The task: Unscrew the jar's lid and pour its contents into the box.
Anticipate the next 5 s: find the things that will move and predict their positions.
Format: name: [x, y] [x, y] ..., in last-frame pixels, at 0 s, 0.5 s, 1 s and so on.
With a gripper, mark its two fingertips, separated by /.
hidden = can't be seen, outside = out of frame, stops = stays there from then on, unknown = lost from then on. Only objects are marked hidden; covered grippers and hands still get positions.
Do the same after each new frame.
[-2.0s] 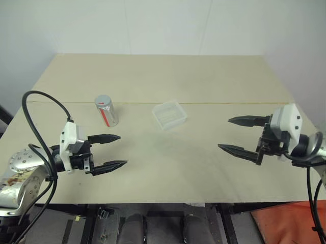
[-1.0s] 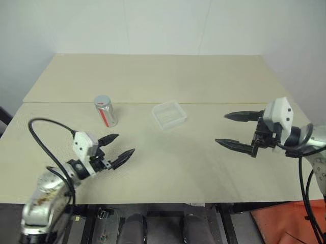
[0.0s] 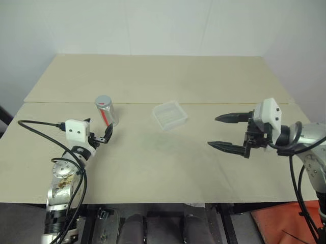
silver can-shaped jar with red stripe: [107, 112] [107, 112] [109, 112] [112, 111] [122, 104] [150, 110] [165, 113] [167, 115] [166, 115] [164, 129] [159, 135]
grey lid with red mark: [103, 101] [103, 101] [105, 100] [110, 100] [119, 91] [148, 94] [165, 98] [167, 101] [166, 102] [164, 116] [159, 122]
left gripper: [90, 118]/[112, 123] [96, 110]/[117, 115] [101, 107]/[119, 111] [104, 106]/[120, 109] [117, 99]/[133, 106] [153, 105]/[160, 117] [168, 108]/[174, 121] [169, 109]/[174, 123] [167, 109]/[173, 124] [168, 123]/[170, 138] [162, 129]/[162, 144]
right gripper: [214, 119]/[207, 143] [215, 119]/[207, 143] [216, 119]/[207, 143] [216, 118]/[208, 143] [208, 108]/[199, 133] [185, 84]/[174, 108] [170, 82]/[156, 101] [165, 90]/[152, 107] [161, 94]/[153, 106] [154, 107]/[153, 127] [141, 118]/[146, 144]

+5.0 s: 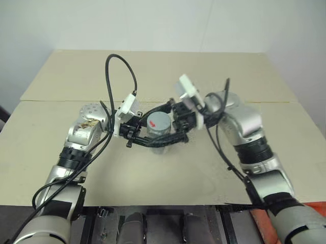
silver can-shaped jar with red stripe: [159, 135] [150, 127] [154, 112] [154, 111] [153, 113] [149, 118] [143, 121] [147, 117] [150, 114] [152, 112] [153, 113]
grey lid with red mark: [159, 122] [149, 113] [153, 98] [154, 97] [153, 99] [149, 104] [143, 108] [146, 103] [150, 101] [151, 99] [152, 99]
left gripper: [162, 129]/[162, 144] [153, 120]/[157, 135] [154, 106]/[161, 117] [155, 105]/[162, 116] [154, 108]/[161, 118] [151, 112]/[158, 124] [146, 115]/[152, 128] [149, 111]/[155, 123] [151, 109]/[158, 120] [152, 107]/[159, 118] [154, 107]/[161, 119]
right gripper: [141, 118]/[146, 144] [164, 100]/[157, 123] [168, 88]/[151, 104] [162, 86]/[143, 99] [160, 91]/[142, 103] [166, 94]/[148, 108] [177, 93]/[159, 106] [173, 91]/[155, 105] [167, 91]/[149, 106] [164, 93]/[146, 107] [161, 91]/[144, 107]

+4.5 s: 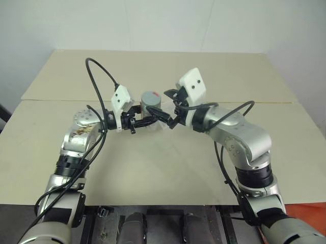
silver can-shaped jar with red stripe: [152, 112] [153, 113] [154, 113] [155, 113] [154, 115] [153, 128] [148, 134] [132, 110] [132, 107] [137, 84] [166, 78]
grey lid with red mark: [151, 99] [152, 99] [153, 99] [154, 100] [153, 101] [153, 113] [170, 100] [223, 108] [219, 122] [219, 122] hidden
left gripper: [152, 107]/[159, 118] [154, 107]/[161, 119] [155, 108]/[162, 119] [156, 108]/[164, 120] [156, 110]/[163, 122] [155, 121]/[159, 137] [150, 130]/[154, 143] [134, 106]/[142, 119] [134, 103]/[143, 114] [130, 80]/[143, 91] [168, 74]/[175, 75]
right gripper: [164, 93]/[146, 107] [161, 91]/[144, 107] [158, 90]/[142, 106] [156, 88]/[141, 105] [153, 92]/[141, 106] [148, 103]/[144, 121] [165, 90]/[159, 107] [226, 101]/[212, 107] [220, 108]/[204, 117] [210, 101]/[196, 117] [202, 104]/[191, 121]

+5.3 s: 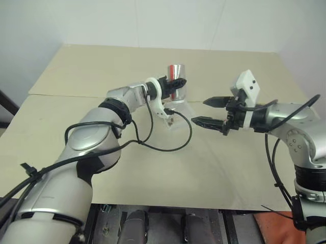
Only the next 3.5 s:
silver can-shaped jar with red stripe: [177, 83] [155, 83] [140, 93] [135, 111] [132, 113] stops
left gripper: [178, 80]/[186, 81] [152, 76]/[162, 86] [133, 86]/[147, 97] [127, 107]/[143, 111] [123, 110]/[144, 115] [117, 121]/[135, 131] [111, 119]/[123, 137] [108, 114]/[115, 139]
right gripper: [203, 102]/[191, 119] [204, 101]/[191, 117] [204, 100]/[192, 116] [203, 102]/[192, 117] [204, 102]/[192, 118] [207, 106]/[194, 121] [213, 110]/[202, 126] [220, 112]/[209, 130]

